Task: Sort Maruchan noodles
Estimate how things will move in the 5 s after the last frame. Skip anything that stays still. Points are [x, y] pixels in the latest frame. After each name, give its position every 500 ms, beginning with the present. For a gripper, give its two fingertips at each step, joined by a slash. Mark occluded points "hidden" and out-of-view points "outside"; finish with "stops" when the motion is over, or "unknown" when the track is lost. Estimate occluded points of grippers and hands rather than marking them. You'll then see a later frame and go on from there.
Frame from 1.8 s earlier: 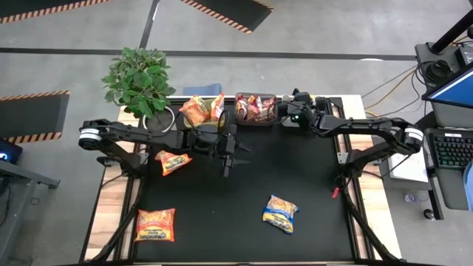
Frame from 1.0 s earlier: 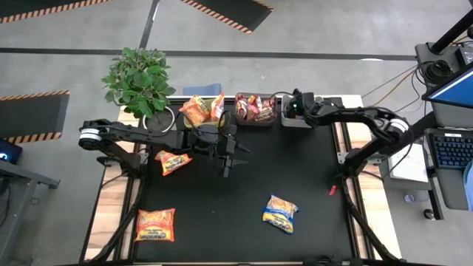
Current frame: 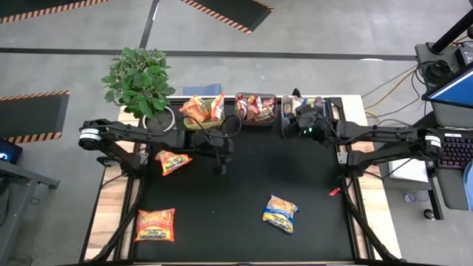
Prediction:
orange Maruchan noodle packet: [173, 160] [173, 160] [172, 160] [171, 160] [193, 160] [220, 157] [221, 157] stops
left gripper: [225, 151]/[222, 163] [191, 156]/[188, 168] [178, 154]/[174, 166] [180, 157]/[179, 162] [201, 158]/[199, 162] [222, 155]/[221, 161] [218, 153]/[216, 162] [214, 151]/[212, 163] [214, 155]/[215, 163] stops
right gripper: [286, 117]/[286, 126] [284, 130]/[284, 142] [283, 130]/[283, 142] [283, 130]/[283, 142] [283, 131]/[283, 143] [281, 134]/[281, 145] [275, 137]/[276, 148] [269, 140]/[271, 151] [248, 145]/[250, 157] [232, 149]/[235, 162] [231, 152]/[234, 162]

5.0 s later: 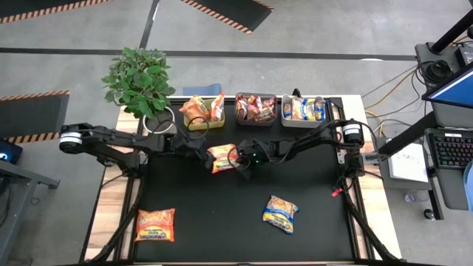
orange Maruchan noodle packet: [224, 158] [223, 157] [223, 156] [223, 155] [221, 148] [217, 135] [207, 116] [200, 107] [204, 109] stops
left gripper: [216, 157]/[215, 160] [218, 156]/[217, 158] [220, 155]/[219, 158] [221, 155]/[221, 157] [219, 148]/[218, 150] [213, 136]/[213, 138] [204, 118]/[205, 121] [201, 110]/[203, 112] [205, 111]/[207, 113] stops
right gripper: [231, 152]/[234, 162] [233, 156]/[234, 159] [233, 156]/[234, 159] [233, 155]/[234, 160] [236, 150]/[238, 159] [241, 144]/[243, 155] [244, 138]/[246, 151] stops

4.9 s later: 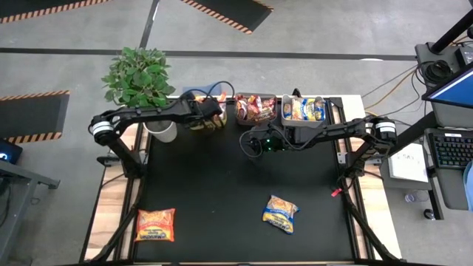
blue and yellow Maruchan noodle packet: [280, 214] [280, 214] [280, 214] [280, 214] [280, 214] [280, 214] [280, 214] [281, 214] [276, 184] [275, 169] [277, 169]
left gripper: [207, 113]/[209, 115] [206, 112]/[210, 117] [207, 117]/[210, 124] [209, 130]/[210, 140] [211, 143]/[209, 155] [209, 173]/[201, 184] [208, 181]/[199, 192] [209, 181]/[200, 192] [221, 172]/[216, 184] [242, 164]/[239, 178] [260, 164]/[259, 176]
right gripper: [244, 137]/[245, 150] [244, 137]/[245, 150] [245, 143]/[248, 155] [249, 155]/[254, 167] [253, 168]/[259, 180] [266, 193]/[275, 203] [277, 205]/[287, 214] [280, 209]/[285, 214] [276, 182]/[279, 186] [279, 166]/[282, 174] [287, 163]/[291, 175]

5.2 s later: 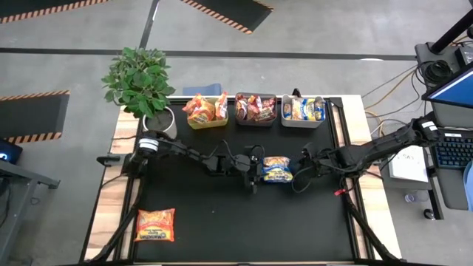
blue and yellow Maruchan noodle packet: [277, 169] [273, 172] [272, 172] [272, 171] [275, 153] [278, 129] [281, 106] [286, 100] [291, 99] stops
left gripper: [266, 165]/[265, 176] [264, 169]/[263, 173] [264, 169]/[263, 172] [264, 169]/[264, 171] [254, 160]/[254, 164] [242, 149]/[243, 155] [229, 138]/[231, 146] stops
right gripper: [290, 163]/[294, 174] [289, 163]/[292, 174] [283, 165]/[286, 174] [276, 168]/[277, 172] [275, 152]/[276, 156] [276, 132]/[277, 135] [277, 112]/[278, 115] [281, 107]/[282, 110] stops

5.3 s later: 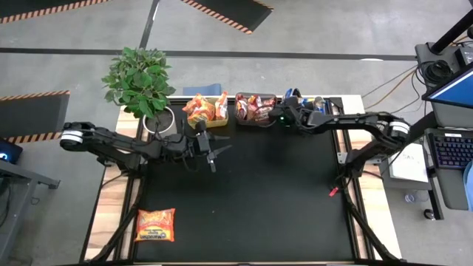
orange Maruchan noodle packet: [155, 225] [155, 225] [155, 225] [155, 225] [155, 224] [172, 207] [186, 194] [192, 190] [212, 178] stops
left gripper: [230, 137]/[232, 146] [223, 151]/[221, 163] [186, 186]/[177, 197] [172, 214]/[161, 224] [166, 220]/[160, 225] [180, 206]/[177, 209] [189, 191]/[183, 199] [189, 185]/[184, 195] [207, 177]/[205, 181] stops
right gripper: [282, 104]/[284, 112] [283, 111]/[283, 121] [282, 125]/[282, 137] [279, 126]/[280, 138] [279, 128]/[280, 140] [278, 129]/[279, 141] [270, 134]/[272, 146] [260, 141]/[262, 152] [248, 149]/[252, 160] [233, 152]/[238, 164] [220, 156]/[226, 167]

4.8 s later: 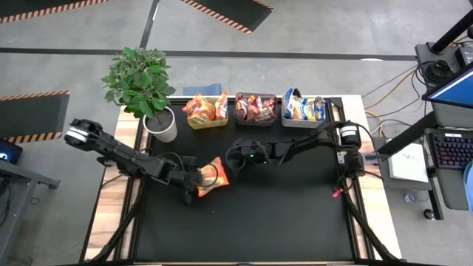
orange Maruchan noodle packet: [211, 177] [209, 176] [208, 175] [209, 175] [210, 173] [210, 157] [209, 128] [209, 112] [209, 106] [208, 101] [205, 103]
left gripper: [205, 177]/[203, 180] [204, 177]/[203, 180] [205, 177]/[203, 180] [206, 176]/[203, 182] [205, 172]/[202, 182] [197, 157]/[199, 165] [193, 143]/[200, 147] [190, 135]/[198, 139] [187, 129]/[195, 133] [184, 124]/[193, 128] [186, 125]/[194, 129]
right gripper: [225, 154]/[230, 166] [218, 157]/[224, 169] [215, 160]/[221, 171] [216, 165]/[219, 172] [217, 168]/[218, 171] [215, 152]/[216, 155] [213, 123]/[213, 126] [212, 107]/[213, 110] [213, 101]/[213, 105] [213, 97]/[213, 101] [210, 100]/[211, 104]

